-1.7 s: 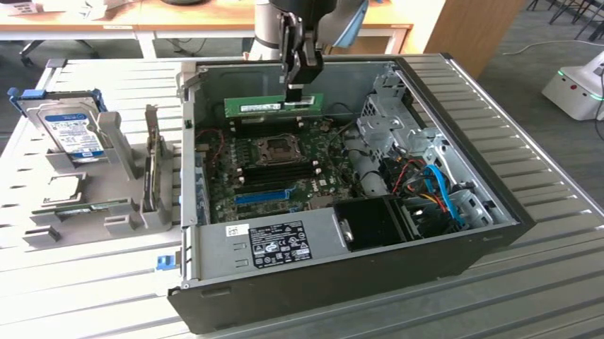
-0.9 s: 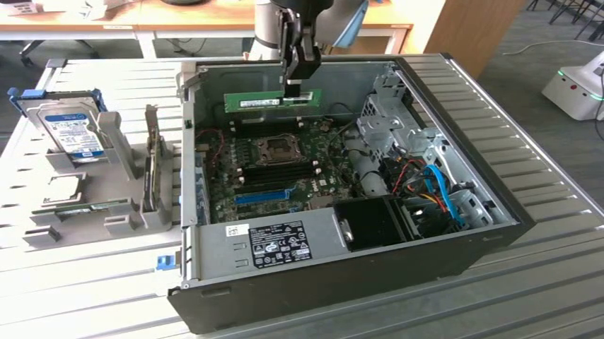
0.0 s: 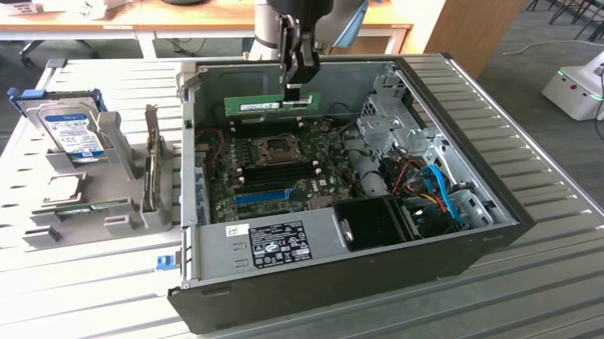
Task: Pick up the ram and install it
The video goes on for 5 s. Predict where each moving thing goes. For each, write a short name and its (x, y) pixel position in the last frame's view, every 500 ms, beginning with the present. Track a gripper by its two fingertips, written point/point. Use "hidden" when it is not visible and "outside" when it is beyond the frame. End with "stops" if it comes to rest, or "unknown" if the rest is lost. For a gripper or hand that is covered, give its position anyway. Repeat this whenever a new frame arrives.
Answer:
green RAM stick: (273, 105) (272, 109) (272, 113) (272, 115) (275, 116) (278, 116) stops
black robot gripper: (292, 100)/(292, 95) (291, 105)/(291, 100) (291, 109)/(291, 105) (291, 111)/(291, 106) (294, 111)/(294, 106) (297, 111)/(297, 106) stops

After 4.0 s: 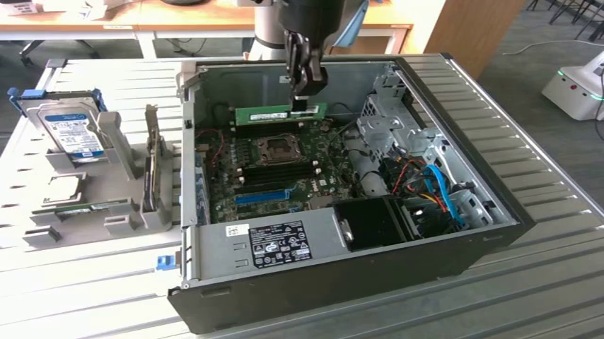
green RAM stick: (281, 115) (281, 114) (280, 112) (279, 111) (279, 112) (279, 113) (279, 116) (279, 120) (278, 124) (278, 129) (278, 133)
black robot gripper: (299, 110)/(299, 105) (299, 109)/(299, 104) (298, 108)/(298, 103) (297, 106)/(297, 102) (297, 108)/(297, 103) (297, 109)/(297, 104) (297, 112)/(297, 107) (296, 117)/(296, 112) (296, 121)/(296, 117) (295, 126)/(295, 121) (294, 130)/(294, 125)

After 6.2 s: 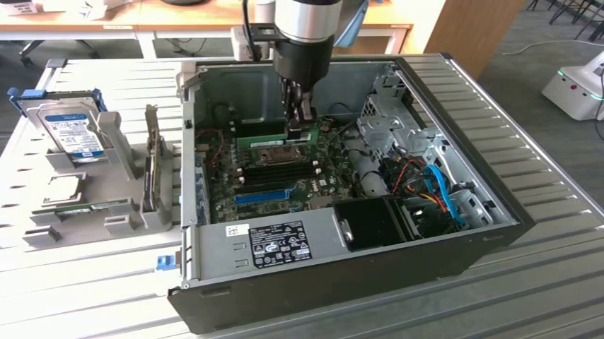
green RAM stick: (277, 141) (277, 143) (277, 146) (277, 149) (277, 152) (277, 155) (277, 156) stops
black robot gripper: (293, 138)/(293, 134) (293, 141)/(293, 137) (293, 144)/(293, 139) (292, 147)/(292, 142) (292, 150)/(292, 145) (292, 153)/(292, 148) stops

